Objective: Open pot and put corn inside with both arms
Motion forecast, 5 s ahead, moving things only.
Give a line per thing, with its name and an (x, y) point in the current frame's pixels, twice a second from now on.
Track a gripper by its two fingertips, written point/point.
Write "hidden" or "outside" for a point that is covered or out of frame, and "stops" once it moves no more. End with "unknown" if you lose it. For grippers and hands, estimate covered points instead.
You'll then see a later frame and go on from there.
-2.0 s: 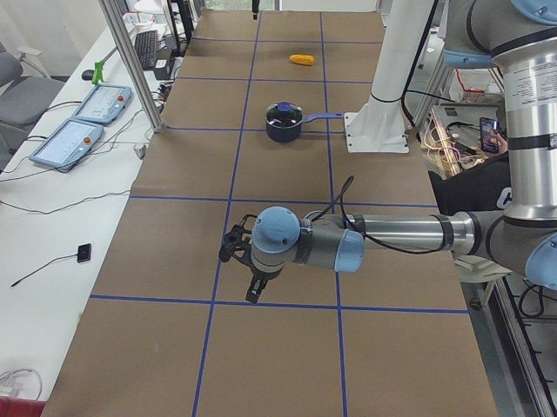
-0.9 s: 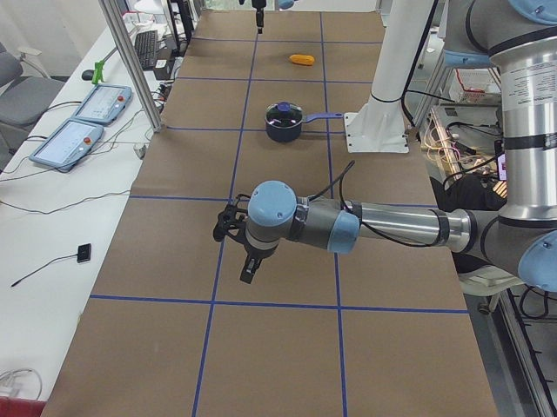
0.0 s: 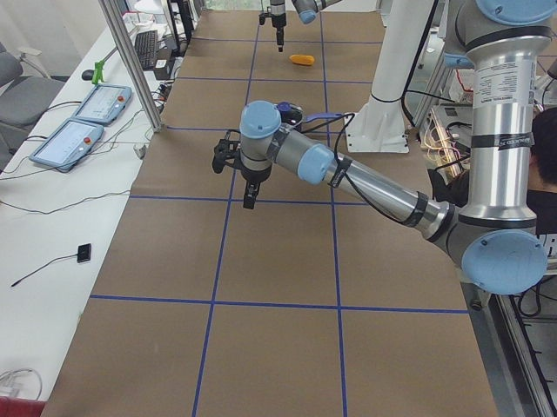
robot's left gripper: (250, 206)/(257, 180) (258, 159)/(261, 137) (265, 139)/(266, 119) (268, 130)/(268, 111) (267, 122)/(266, 104) (267, 115)/(265, 99) (269, 111)/(266, 96) (272, 111)/(269, 96) (274, 109)/(271, 95) (276, 108)/(274, 94) (278, 111)/(275, 98)
robot's right gripper: (282, 54)/(283, 48) (291, 56)/(292, 49) (295, 60)/(295, 52) (298, 63)/(298, 55) (301, 62)/(301, 55) (302, 62)/(303, 56) (303, 63)/(303, 58) (302, 64)/(303, 59) (302, 63)/(302, 60) (299, 61)/(299, 58) (293, 60)/(294, 56)

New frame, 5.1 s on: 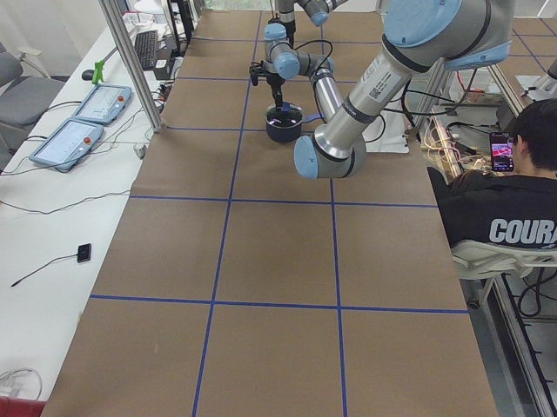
glass pot lid with blue knob: (284, 113) (284, 113) (284, 113) (284, 113) (284, 112) (284, 125) (282, 146) (278, 174) (275, 200) (275, 206) (276, 212)
yellow corn cob: hidden hidden hidden hidden hidden hidden (273, 64) (274, 82) (274, 99) (278, 111) (281, 123)
robot's left gripper: (278, 112)/(275, 98) (281, 114)/(278, 101) (284, 116)/(281, 103) (284, 117)/(282, 107) (284, 114)/(282, 105) (286, 123)/(286, 113) (277, 148)/(279, 137) (270, 181)/(274, 168) (271, 203)/(276, 189) (272, 212)/(278, 198) (271, 215)/(276, 201)
robot's right gripper: (292, 59)/(293, 56) (291, 59)/(292, 56) (290, 59)/(291, 56) (290, 59)/(291, 56) (287, 58)/(288, 55) (276, 58)/(277, 54) (275, 67)/(277, 64) (277, 83)/(279, 79) (273, 104)/(275, 100) (275, 114)/(276, 110) (276, 116)/(278, 109)

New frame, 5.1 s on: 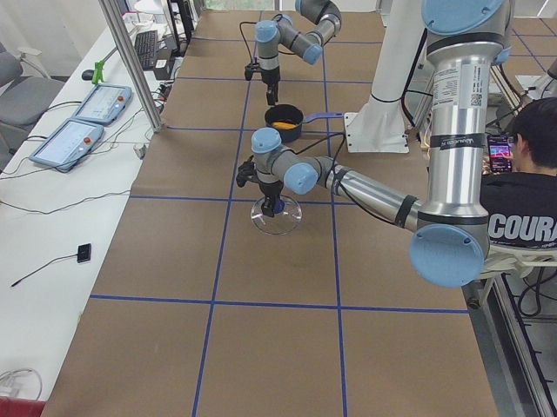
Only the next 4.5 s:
glass pot lid with blue knob: (276, 214) (274, 223) (272, 233) (271, 240) (269, 244) (268, 248) (268, 248) (268, 248) hidden hidden
robot's left gripper: (271, 216)/(277, 202) (269, 225)/(275, 211) (269, 234)/(275, 220) (266, 244)/(273, 229) (264, 249)/(271, 235) (263, 250)/(270, 235) (259, 248)/(268, 229) (247, 249)/(256, 226) (234, 280)/(249, 254) (240, 304)/(257, 276)
robot's right gripper: (274, 114)/(276, 105) (256, 83)/(259, 74) (246, 57)/(247, 49) (248, 41)/(246, 34) (249, 40)/(247, 33) (249, 40)/(247, 33) (249, 39)/(247, 32) (247, 35)/(246, 28) (248, 30)/(248, 23) (255, 24)/(256, 17)

